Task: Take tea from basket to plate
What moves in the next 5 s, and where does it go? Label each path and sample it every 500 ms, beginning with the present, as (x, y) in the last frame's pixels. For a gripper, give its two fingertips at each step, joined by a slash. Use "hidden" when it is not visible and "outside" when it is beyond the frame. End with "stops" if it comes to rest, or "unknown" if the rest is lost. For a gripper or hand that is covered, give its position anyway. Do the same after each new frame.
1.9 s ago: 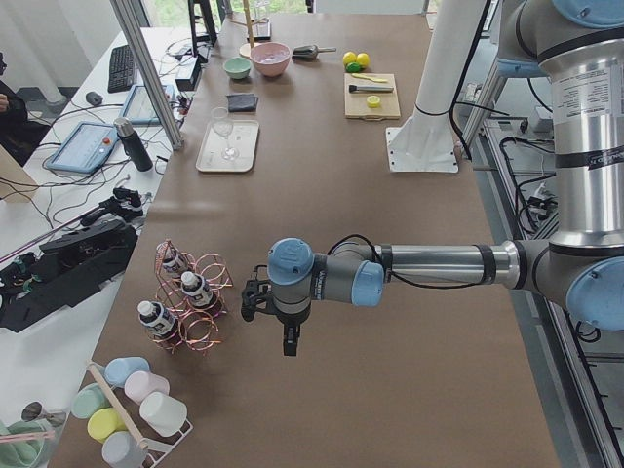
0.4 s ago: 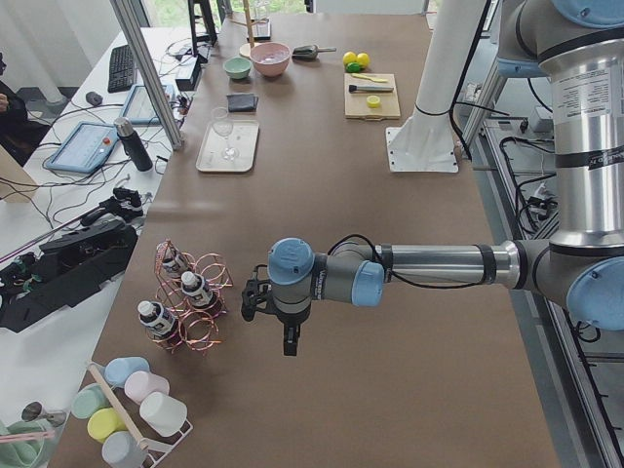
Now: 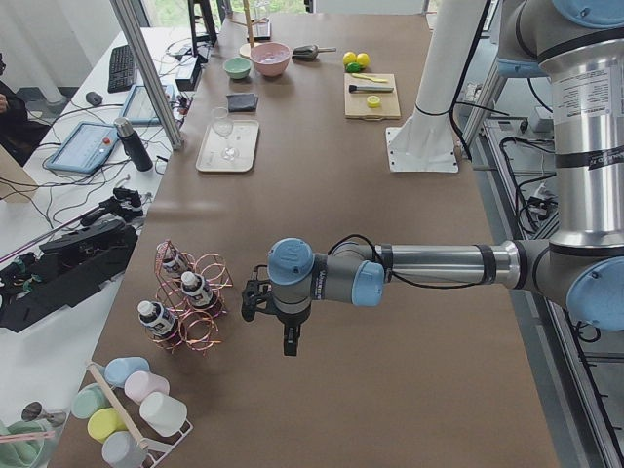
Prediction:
copper wire basket: (190, 298) (190, 298) (190, 298) (190, 298) (190, 298) (190, 298) (190, 298) (188, 293) (187, 288) (222, 237) (270, 169)
tea bottle: (175, 263) (175, 263) (175, 263) hidden hidden hidden hidden hidden (166, 254) (200, 209) (247, 146)
tea bottle: (200, 293) (200, 293) (200, 293) (200, 293) (200, 293) (200, 293) (200, 293) (197, 286) (195, 278) (230, 226) (278, 159)
tea bottle: (159, 322) (159, 322) (159, 322) (159, 322) (159, 322) (159, 322) (159, 322) (158, 316) (157, 311) (200, 257) (259, 186)
robot's left gripper: (292, 349)/(296, 315) (289, 347)/(293, 313) (268, 341)/(271, 307) (231, 321)/(219, 287) (182, 297)/(150, 272) (168, 275)/(128, 262) (168, 267)/(130, 257) (153, 259)/(134, 254) (161, 228)/(151, 226) (225, 162)/(216, 161) (270, 113)/(263, 113)
robot's right gripper: (311, 19)/(313, 10) (310, 19)/(311, 11) (303, 23)/(301, 16) (298, 36)/(289, 30) (293, 41)/(278, 36) (294, 39)/(276, 33) (297, 42)/(279, 37) (302, 55)/(281, 49) (307, 67)/(286, 63) stops

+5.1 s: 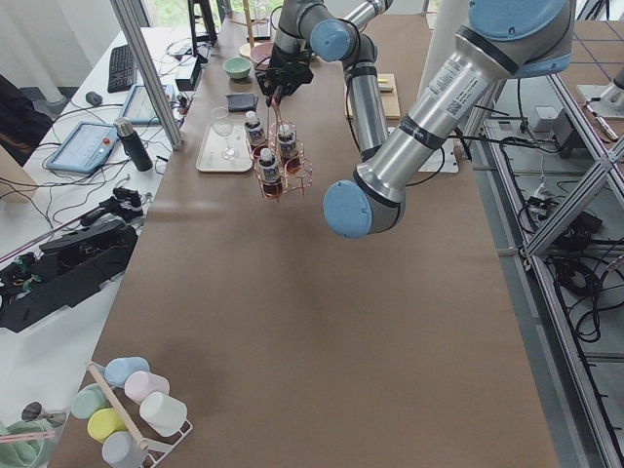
copper wire basket: (280, 156) (297, 143) (314, 130) (323, 124) stops
tea bottle: (255, 135) (277, 122) (300, 110) (310, 104) (310, 104) (310, 104) (309, 105) (309, 105) (309, 103) (308, 101) (300, 95)
tea bottle: (288, 146) (306, 135) (325, 123) (333, 118) stops
tea bottle: (270, 173) (287, 157) (304, 142) (312, 135) stops
robot's left gripper: (277, 107)/(270, 107) (304, 87)/(298, 87) (324, 81)/(318, 80) stops
robot's right gripper: (310, 67)/(289, 63) (311, 67)/(289, 64) (312, 66)/(291, 63) (313, 67)/(292, 63) (317, 73)/(296, 70) (324, 84)/(302, 82) (326, 89)/(304, 88) (325, 95)/(305, 93) (320, 97)/(311, 97) (314, 93)/(306, 92) (309, 81)/(300, 79)

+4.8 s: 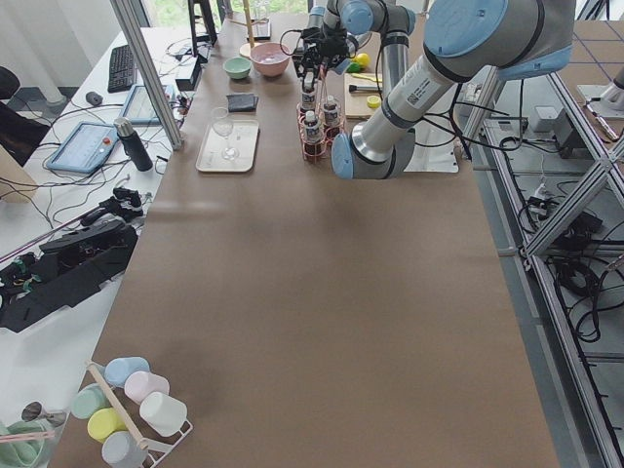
copper wire basket: (321, 124) (318, 123) (316, 122) (313, 121) (308, 152) (291, 191) (249, 238) (202, 268) (188, 277) (180, 282) (172, 288)
tea bottle: (308, 99) (285, 86) (262, 72) (239, 59) (229, 79) (222, 94) hidden (232, 110) stops
tea bottle: (331, 117) (329, 117) (326, 118) (323, 118) (318, 149) (301, 186) (259, 232) (211, 262) (199, 271) (193, 277) (186, 282)
tea bottle: (312, 135) (308, 135) (304, 135) (300, 136) (289, 165) (268, 204) (223, 254) (174, 290) (160, 300) (152, 305) (145, 310)
robot's left gripper: (324, 78)/(318, 77) (324, 80)/(318, 78) (320, 77)/(314, 76) (314, 76)/(308, 75) (315, 105)/(308, 104) (290, 138)/(283, 136) (230, 191)/(222, 190) (170, 241)/(161, 240) (142, 262)/(132, 261) (147, 263)/(121, 261) (164, 262)/(124, 255)
robot's right gripper: (311, 87)/(303, 85) (298, 63)/(290, 62) (273, 39)/(265, 37) (242, 41)/(235, 38) (223, 60)/(218, 56) (221, 85)/(216, 81) (224, 92)/(219, 88) (228, 97)/(224, 93) (232, 100)/(227, 97) (234, 101)/(227, 95) (238, 94)/(225, 85)

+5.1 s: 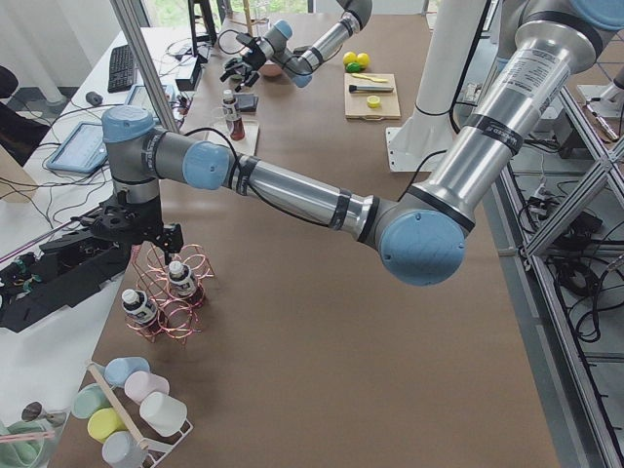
robot's left gripper: (172, 265)/(133, 256) (228, 279)/(195, 261) (285, 268)/(262, 246) (319, 321)/(304, 289) (331, 350)/(322, 315) (342, 347)/(334, 313) (351, 348)/(348, 314) (354, 354)/(353, 319) stops
robot's right gripper: (236, 90)/(223, 81) (237, 69)/(222, 63) (249, 58)/(237, 54) (282, 53)/(276, 48) (298, 40)/(298, 32) (308, 28)/(310, 20) (316, 24)/(319, 17) stops

